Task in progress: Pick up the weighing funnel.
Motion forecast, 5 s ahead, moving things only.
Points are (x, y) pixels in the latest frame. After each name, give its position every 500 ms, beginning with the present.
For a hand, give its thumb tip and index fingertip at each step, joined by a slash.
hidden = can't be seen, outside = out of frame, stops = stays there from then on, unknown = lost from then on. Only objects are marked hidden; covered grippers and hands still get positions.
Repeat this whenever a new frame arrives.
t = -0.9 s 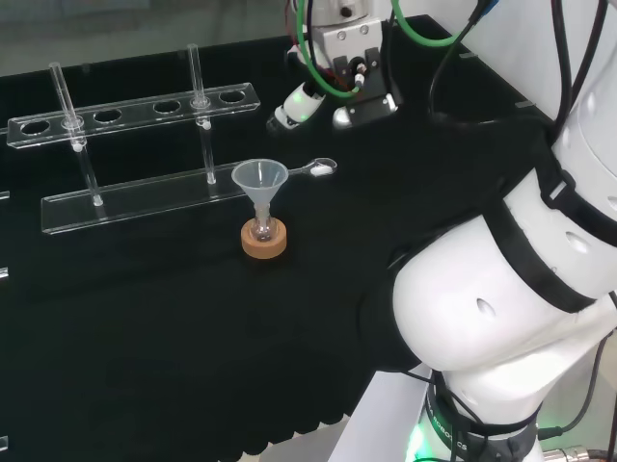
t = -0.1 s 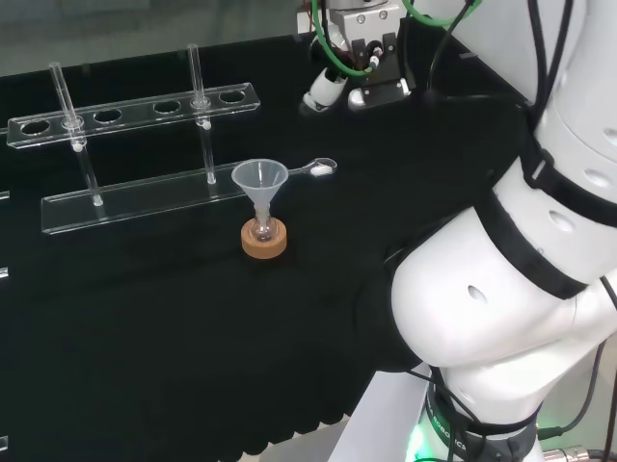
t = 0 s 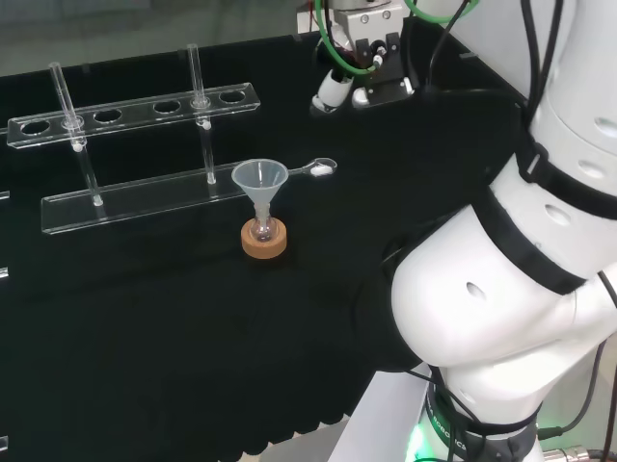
robot hand: (315, 111)/(323, 56) (350, 110)/(356, 62) (344, 142)/(345, 99) (341, 157)/(338, 122) (332, 168)/(327, 137) (320, 176)/(317, 146) (319, 181)/(316, 151) (322, 180)/(321, 152) (322, 180)/(322, 154) (322, 180)/(323, 157) (322, 181)/(325, 159)

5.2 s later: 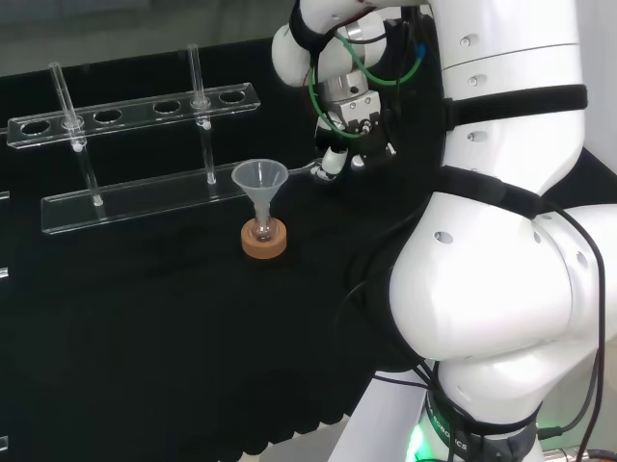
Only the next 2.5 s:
glass weighing funnel with white powder: (315, 168) (315, 168) (315, 166) (321, 156) (323, 144) (324, 133)
robot hand: (322, 181)/(325, 160) (321, 180)/(325, 160) (322, 178)/(326, 159) (328, 168)/(331, 149) (331, 157)/(335, 138) (333, 148)/(337, 128)

